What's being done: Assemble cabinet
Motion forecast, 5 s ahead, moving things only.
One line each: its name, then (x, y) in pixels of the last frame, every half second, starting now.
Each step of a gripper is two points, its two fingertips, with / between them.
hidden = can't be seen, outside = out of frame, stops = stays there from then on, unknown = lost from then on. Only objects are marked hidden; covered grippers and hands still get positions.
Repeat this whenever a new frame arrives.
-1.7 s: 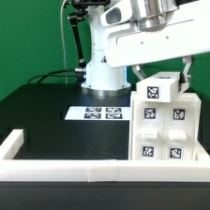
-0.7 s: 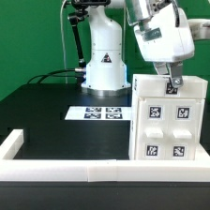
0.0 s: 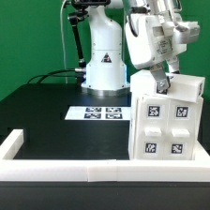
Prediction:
white cabinet top block: (168, 86) (165, 86) (163, 87) (163, 87) (163, 87) (162, 86) stops
white cabinet body: (166, 128) (163, 128) (161, 129) stops
white cabinet door with handle: (152, 130) (150, 130) (147, 131) stops
white cabinet door with handle: (180, 131) (177, 131) (176, 131) stops
gripper: (175, 82)/(166, 88) (177, 78)/(163, 86) (177, 68)/(163, 74) (165, 70)/(175, 73) (158, 73)/(185, 69) (150, 75)/(194, 63) (149, 76)/(191, 62) (152, 76)/(181, 62) (159, 80)/(172, 68) (160, 91)/(168, 78) (160, 91)/(166, 81)

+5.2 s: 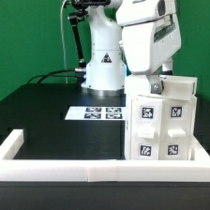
white cabinet top block: (161, 87) (160, 87) (159, 86) (158, 86) (156, 86) (158, 86) (175, 85) (174, 85) (173, 85) (179, 87) (179, 87)
white cabinet body: (160, 129) (160, 129) (159, 128) (158, 127) (158, 129) (161, 129) (168, 128) (169, 128) (169, 129) (173, 129) (173, 129)
white cabinet door with handle: (146, 132) (140, 131) (133, 130) (126, 130) (121, 129) (125, 127) (142, 122) (142, 121) (143, 121) (146, 120) (146, 120)
white cabinet door with handle: (175, 132) (175, 133) (175, 135) (175, 137) (162, 138) (155, 138) (152, 137) (152, 137) (152, 138) (157, 137) (157, 137)
gripper: (158, 91)/(167, 81) (149, 90)/(172, 82) (145, 90)/(174, 82) (143, 87)/(175, 83) (142, 87)/(171, 84) (145, 86)/(167, 85) (164, 84)/(173, 86) (175, 82)/(174, 86) (175, 80)/(167, 86) (181, 76)/(171, 83) (184, 69)/(177, 73)

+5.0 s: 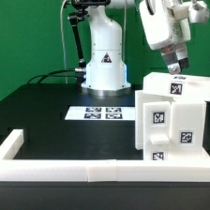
gripper: (184, 69)/(177, 73) (171, 71)/(188, 70) (162, 74)/(194, 68) (150, 78)/(194, 65) (148, 81)/(189, 66) (164, 86)/(188, 73) (174, 90)/(182, 77) (177, 92)/(182, 81) (175, 91)/(184, 82) (173, 90)/(196, 84) (166, 89)/(196, 84)

